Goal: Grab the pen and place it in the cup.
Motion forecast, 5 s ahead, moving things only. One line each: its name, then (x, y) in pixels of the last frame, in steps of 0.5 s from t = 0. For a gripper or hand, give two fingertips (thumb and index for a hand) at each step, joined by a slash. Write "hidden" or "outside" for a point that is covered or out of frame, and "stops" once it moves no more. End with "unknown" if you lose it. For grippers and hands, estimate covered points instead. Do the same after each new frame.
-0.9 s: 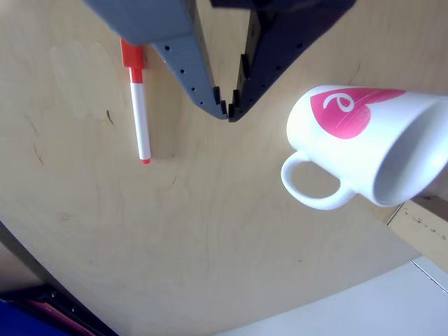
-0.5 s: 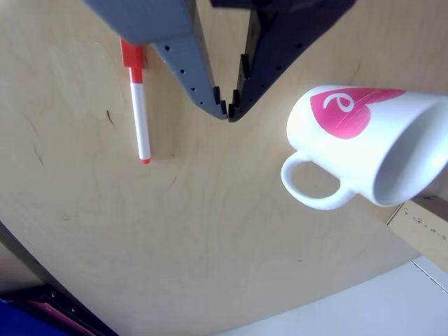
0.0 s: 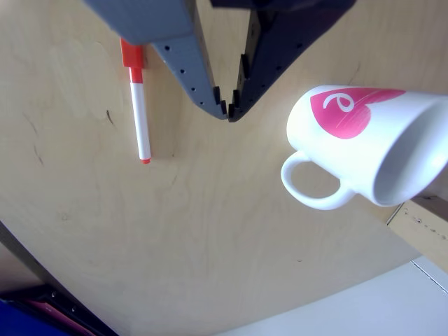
red and white marker pen: (137, 97) (137, 97) (137, 97) (137, 97) (137, 97) (142, 87) (150, 71) (180, 122) (176, 118) (212, 102) (221, 98)
robot gripper: (225, 118)/(232, 121) (225, 118)/(232, 121) (225, 118)/(232, 121) (225, 118)/(232, 121) (225, 118)/(232, 121) (181, 115)/(232, 121) (106, 109)/(232, 121) (84, 106)/(232, 121) (83, 106)/(232, 121) (205, 121)/(232, 121) (212, 121)/(232, 121)

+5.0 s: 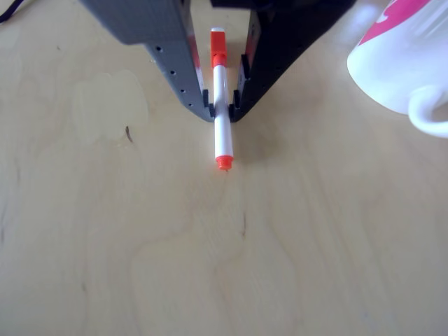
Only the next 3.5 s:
human hand: outside outside outside outside (421, 189)/(399, 181) (392, 190)/(373, 181) (395, 185)/(376, 177) (417, 163)/(396, 156)

